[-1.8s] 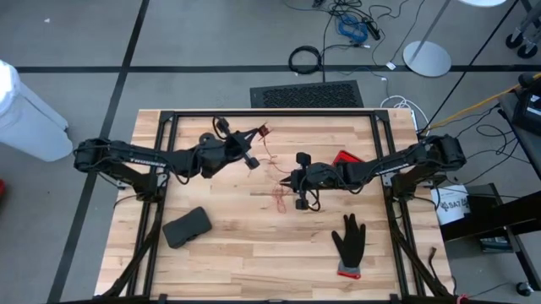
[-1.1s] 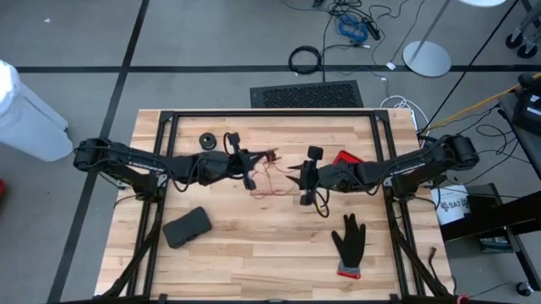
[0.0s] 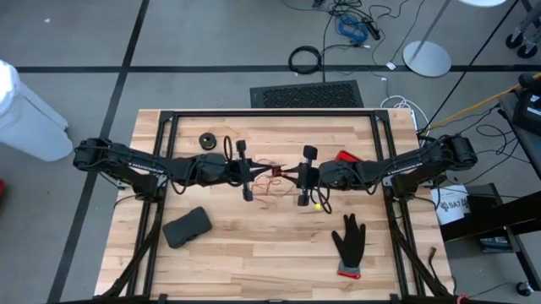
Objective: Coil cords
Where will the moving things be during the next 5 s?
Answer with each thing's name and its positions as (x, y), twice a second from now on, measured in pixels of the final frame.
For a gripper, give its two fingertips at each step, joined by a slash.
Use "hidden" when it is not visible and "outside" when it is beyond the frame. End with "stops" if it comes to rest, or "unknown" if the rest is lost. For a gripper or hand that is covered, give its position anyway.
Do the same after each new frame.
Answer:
robot's left gripper: (272, 166)/(272, 166) (266, 172)/(267, 175) (268, 167)/(269, 172) (275, 167)/(276, 173) (278, 173)/(278, 179) (276, 166)/(276, 172) (275, 168)/(275, 169) (275, 161)/(275, 161) (277, 161)/(277, 161) (272, 162)/(272, 162) (266, 164)/(266, 164)

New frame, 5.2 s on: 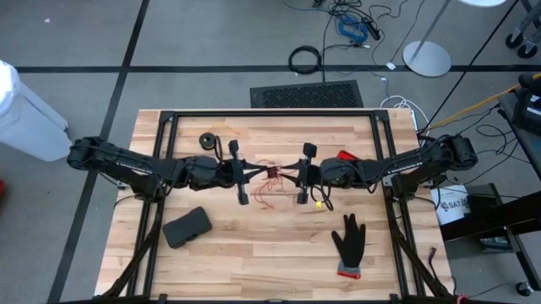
robot's right gripper: (280, 173)/(281, 168) (278, 172)/(279, 167) (277, 172)/(277, 172) (278, 176)/(279, 170) (275, 175)/(276, 169) (278, 181)/(279, 175) (283, 180)/(284, 171) (275, 184)/(275, 174) (274, 178)/(275, 171) (275, 179)/(276, 172) (275, 179)/(275, 179)

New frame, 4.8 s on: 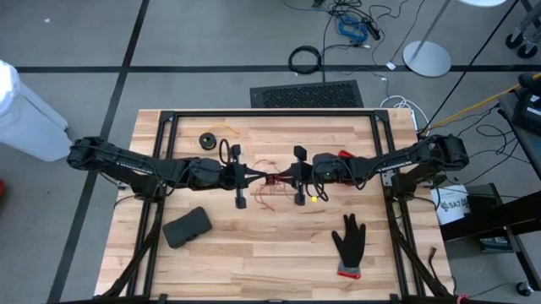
spool of red wire: (270, 180) (274, 169) (277, 159) (272, 153) (256, 153) (276, 149) (268, 144) (259, 139) (257, 158) (251, 165) (239, 153)
robot's left gripper: (266, 174)/(266, 174) (259, 163)/(259, 163) (273, 147)/(273, 147) (260, 153)/(260, 153) (253, 148)/(253, 148) (270, 146)/(270, 146) (247, 152)/(247, 152) (254, 138)/(254, 138) (267, 152)/(267, 152) (244, 160)/(244, 160) (238, 151)/(238, 151)
robot's right gripper: (274, 178)/(274, 177) (278, 176)/(278, 176) (272, 182)/(272, 182) (287, 161)/(287, 161) (275, 183)/(275, 183) (281, 171)/(281, 171) (285, 165)/(285, 165) (274, 184)/(274, 184) (283, 165)/(283, 165) (289, 160)/(289, 160) (287, 178)/(287, 178)

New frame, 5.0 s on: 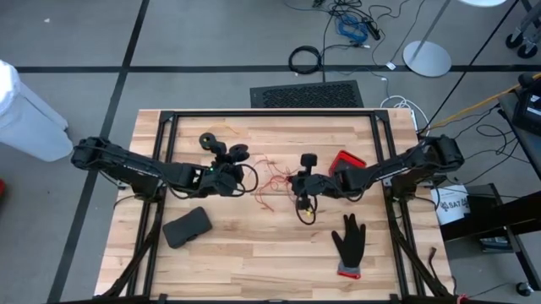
spool of red wire: (239, 153) (239, 158) (238, 163) (242, 169) (248, 173) stops
thin red wire: (272, 181) (271, 180) (269, 180) (267, 179) (270, 184) (295, 194) (313, 203) (310, 207) stops
robot's left gripper: (238, 151)/(238, 151) (238, 149)/(238, 149) (236, 158)/(236, 158) (240, 165)/(240, 165) (246, 169)/(246, 169) stops
robot's right gripper: (287, 178)/(287, 178) (300, 191)/(300, 183) (282, 193)/(282, 186) (275, 184)/(276, 177) (277, 187)/(277, 187) (327, 234)/(327, 234) (352, 223)/(352, 220) (331, 219)/(331, 210) (312, 214)/(312, 206) (308, 222)/(307, 214) (307, 218)/(307, 216)

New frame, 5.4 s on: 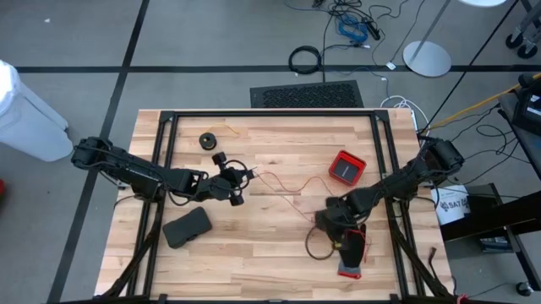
spool of red wire: (249, 174) (249, 174) (249, 174) (249, 174) (250, 174) (250, 175) (250, 176) (250, 176) (250, 176) (256, 176) (265, 174)
thin red wire: (316, 210) (330, 211) (325, 215) (325, 214) (324, 214) (324, 214) (324, 214) (329, 218) (330, 220) (332, 220) (336, 223)
black work glove: (351, 247) (372, 250) stops
robot's left gripper: (246, 170)/(246, 170) (246, 170)/(246, 170) (246, 170)/(246, 170) (246, 170)/(246, 170) (246, 170)/(246, 170) (247, 171)/(247, 171) (247, 171)/(247, 171) (247, 171)/(247, 171) (247, 171)/(247, 171) (249, 171)/(249, 171) (261, 169)/(261, 169)
robot's right gripper: (329, 234)/(329, 233) (374, 236)/(374, 236) (351, 243)/(351, 237) (337, 227)/(338, 219) (327, 194)/(331, 187) (323, 187)/(327, 182) (331, 199)/(331, 199) (371, 218)/(371, 218) (366, 221)/(368, 217) (335, 217)/(336, 209) (309, 202)/(311, 195)

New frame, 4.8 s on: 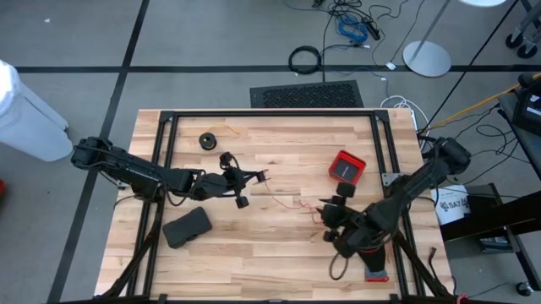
spool of red wire: (261, 177) (270, 171) stops
thin red wire: (334, 221) (338, 225) (343, 226) stops
robot's left gripper: (256, 172)/(256, 172) (264, 167)/(264, 167) (262, 167)/(262, 167) (262, 168)/(262, 168) (262, 168)/(262, 168) (263, 170)/(263, 170) (263, 170)/(263, 170) (263, 170)/(263, 170) (263, 170)/(263, 170) (264, 169)/(264, 169) (270, 168)/(270, 168)
robot's right gripper: (318, 207)/(320, 200) (296, 197)/(298, 191) (284, 191)/(286, 185) (288, 185)/(291, 180) (283, 191)/(286, 186) (281, 189)/(283, 184) (282, 188)/(283, 184) (282, 191)/(283, 187) (283, 189)/(284, 185) (281, 184)/(281, 184) (273, 181)/(273, 181)

